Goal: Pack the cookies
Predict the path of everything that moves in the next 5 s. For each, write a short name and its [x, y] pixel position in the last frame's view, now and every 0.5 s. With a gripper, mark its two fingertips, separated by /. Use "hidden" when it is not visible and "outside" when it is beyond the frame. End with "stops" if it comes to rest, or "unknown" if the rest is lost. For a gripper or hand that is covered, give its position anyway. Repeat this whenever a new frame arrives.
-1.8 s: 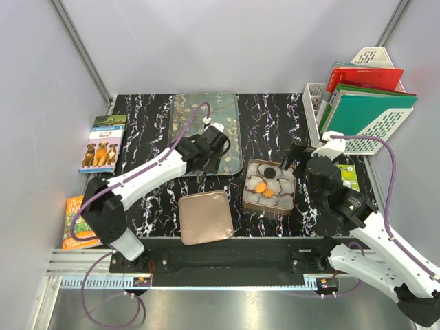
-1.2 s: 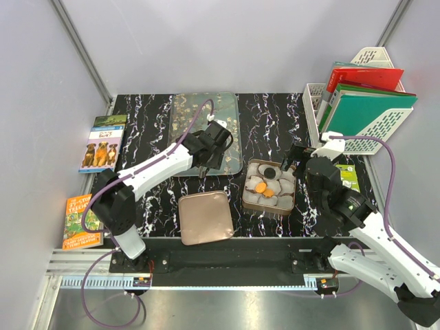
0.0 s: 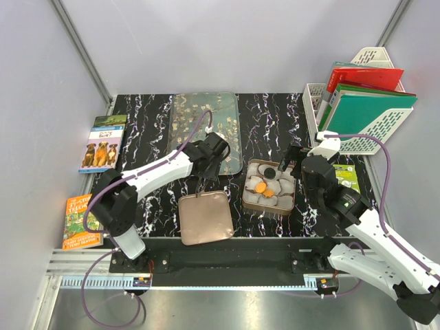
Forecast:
orange fish-shaped cookie: hidden hidden hidden hidden hidden [213, 149] [247, 142] [266, 158] [280, 169] [285, 170] [288, 171]
thin dark tongs: [204, 173] [202, 167] [198, 160] [199, 164] [199, 168] [201, 160] [229, 161] [247, 170] [260, 176] [264, 175] [268, 175]
robot's left gripper: [202, 173]/[212, 176] [199, 167]/[209, 169] [192, 166]/[203, 168] [194, 169]/[205, 170] [194, 172]/[202, 173] [194, 156]/[201, 157] [225, 156]/[231, 158] [248, 173]/[254, 177] [260, 175]/[266, 179] [264, 175]/[269, 179] [265, 173]/[272, 178]

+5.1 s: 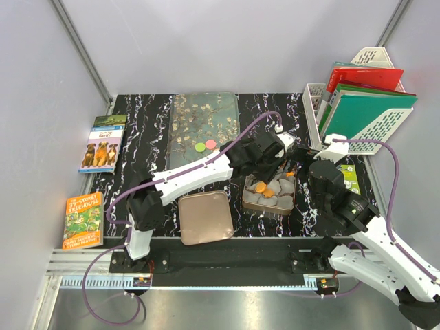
thin dark tongs: [268, 175] [267, 175] [261, 175] [259, 177] [259, 177] [260, 178] [261, 178] [260, 177] [229, 164] [163, 160] [158, 167]
robot's left gripper: [265, 172]/[272, 178] [263, 170]/[272, 177] [257, 173]/[263, 177] [253, 178]/[259, 181] [254, 176]/[259, 179] [255, 178]/[259, 181] [259, 180]/[263, 182] [259, 183]/[263, 185] [228, 157]/[231, 158] [157, 162]/[160, 161] [152, 169]/[155, 168]

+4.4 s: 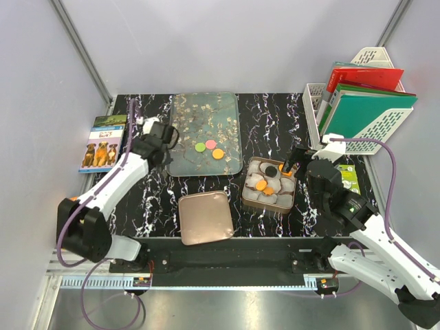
rose-gold square tin lid: [206, 217] [206, 217] [206, 217] [206, 217] [206, 217] [206, 217] [206, 217] [209, 217] [209, 210] [208, 181] [209, 149]
thin dark tongs: [164, 159] [158, 165] [160, 174] [161, 176] [161, 176] [161, 176] [161, 176] [161, 176] [161, 176] hidden [161, 176]
robot's left gripper: [159, 161]/[163, 160] [152, 168]/[155, 167] [147, 176]/[165, 169] [160, 173]/[178, 165] [173, 189]/[193, 181] [175, 206]/[195, 203] [170, 217]/[186, 213] [182, 217]/[185, 216] [182, 217]/[182, 217] [178, 183]/[178, 183] [182, 141]/[182, 141]
robot's right gripper: [288, 153]/[314, 159] [286, 154]/[313, 160] [286, 155]/[313, 160] [276, 157]/[303, 161] [273, 161]/[299, 166] [271, 166]/[296, 170] [270, 170]/[295, 173] [270, 170]/[295, 173] [270, 170]/[295, 174] [270, 167]/[295, 170] [270, 149]/[295, 154]

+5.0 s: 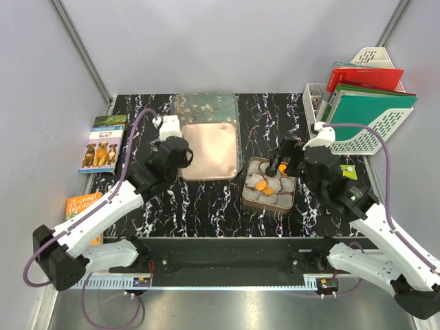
rose-gold square tin lid: [208, 151] [218, 129] [227, 133] [233, 133] [234, 122] [226, 108] [210, 99] [215, 98] [221, 101] [242, 107] [243, 97]
robot's left gripper: [180, 149]/[180, 149] [189, 123]/[189, 123] [198, 120]/[198, 120] [205, 119]/[205, 119] [204, 87]/[204, 87] [215, 105]/[215, 105] [211, 92]/[211, 92] [231, 104]/[231, 104] [230, 104]/[230, 104] [243, 94]/[243, 94] [248, 81]/[248, 81]
robot's right gripper: [270, 152]/[295, 156] [266, 145]/[290, 150] [268, 129]/[282, 143] [263, 124]/[266, 138] [284, 137]/[300, 142] [280, 136]/[294, 137] [281, 142]/[295, 141] [275, 140]/[284, 140] [277, 131]/[267, 141] [282, 126]/[265, 136] [275, 128]/[260, 140]

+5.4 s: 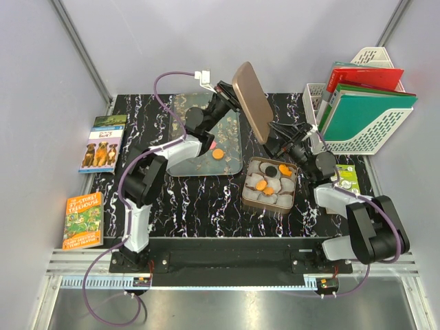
rose-gold square tin lid: [253, 102] [248, 104] [243, 106] [238, 108] [240, 115] [263, 115] [292, 150] [276, 153] [247, 150] [242, 152] [241, 152]
robot's left gripper: [258, 84]/[258, 84] [258, 85]/[258, 85] [257, 88]/[257, 88] [243, 84]/[247, 85] [221, 95]/[226, 92] [201, 105]/[204, 97] [204, 94]/[220, 88] [201, 128]/[217, 119] [221, 128]/[221, 119] [216, 124]/[213, 117] [221, 130]/[217, 129]
robot's right gripper: [269, 122]/[258, 133] [267, 117]/[259, 125] [264, 117]/[261, 120] [261, 114]/[259, 116] [269, 114]/[267, 115] [270, 115]/[270, 116] [297, 146]/[299, 147] [283, 152]/[285, 152] [267, 150]/[266, 150] [268, 153]/[267, 153] [266, 149]/[265, 150]

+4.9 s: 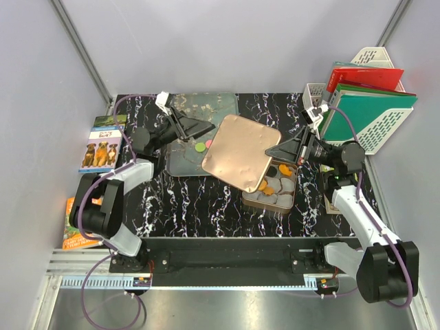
rose-gold square tin lid: [241, 153] [242, 152] [244, 152] [250, 154] [263, 162] [270, 169] [271, 172] [274, 173] [273, 177] [270, 179] [267, 179]
robot's left gripper: [215, 126]/[211, 123] [225, 142]/[224, 141] [225, 143]/[224, 142] [232, 145]/[232, 145] [249, 152]/[249, 151] [260, 158]/[261, 158] [260, 166]/[261, 166] [262, 164]/[262, 164] [264, 169]/[264, 168] [256, 168]/[256, 168] [252, 172]/[252, 171]
robot's right gripper: [266, 151]/[265, 151] [266, 148]/[265, 149] [269, 148]/[264, 149] [279, 127]/[291, 135] [305, 136]/[324, 150] [308, 142]/[328, 155] [306, 144]/[326, 157] [306, 145]/[325, 158] [304, 146]/[324, 159] [303, 147]/[323, 160] [302, 151]/[320, 163]

